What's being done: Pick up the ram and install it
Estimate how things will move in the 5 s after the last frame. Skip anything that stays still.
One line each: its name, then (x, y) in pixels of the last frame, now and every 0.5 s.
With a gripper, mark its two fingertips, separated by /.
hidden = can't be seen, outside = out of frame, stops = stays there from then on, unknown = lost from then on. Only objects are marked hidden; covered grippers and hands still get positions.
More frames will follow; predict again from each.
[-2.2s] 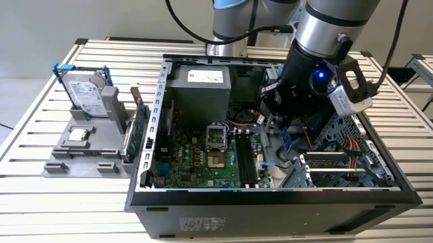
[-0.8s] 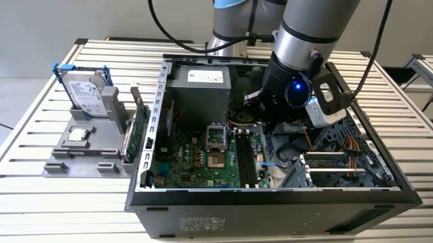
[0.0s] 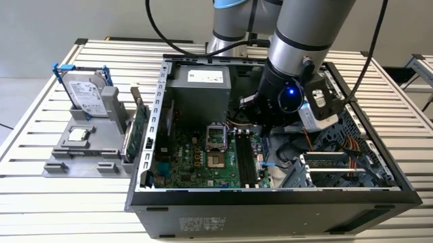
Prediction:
RAM stick: (265, 143) (262, 145) (259, 147) (257, 149) (256, 150) (255, 152) (255, 154) (255, 155) stops
gripper: (263, 133)/(263, 133) (261, 136)/(261, 136) (258, 138)/(258, 138) (256, 140)/(256, 140) (255, 141)/(255, 141) (255, 143)/(255, 143) (255, 145)/(255, 145) (255, 147)/(255, 147) (255, 148)/(255, 148) stops

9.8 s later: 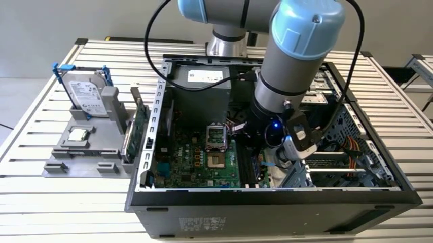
gripper: (254, 153)/(254, 153) (253, 155)/(253, 155) (253, 155)/(253, 155) (273, 152)/(236, 151) (273, 152)/(236, 151) (274, 149)/(236, 148) (277, 144)/(238, 143) (278, 142)/(238, 141) (257, 144)/(257, 144) stops

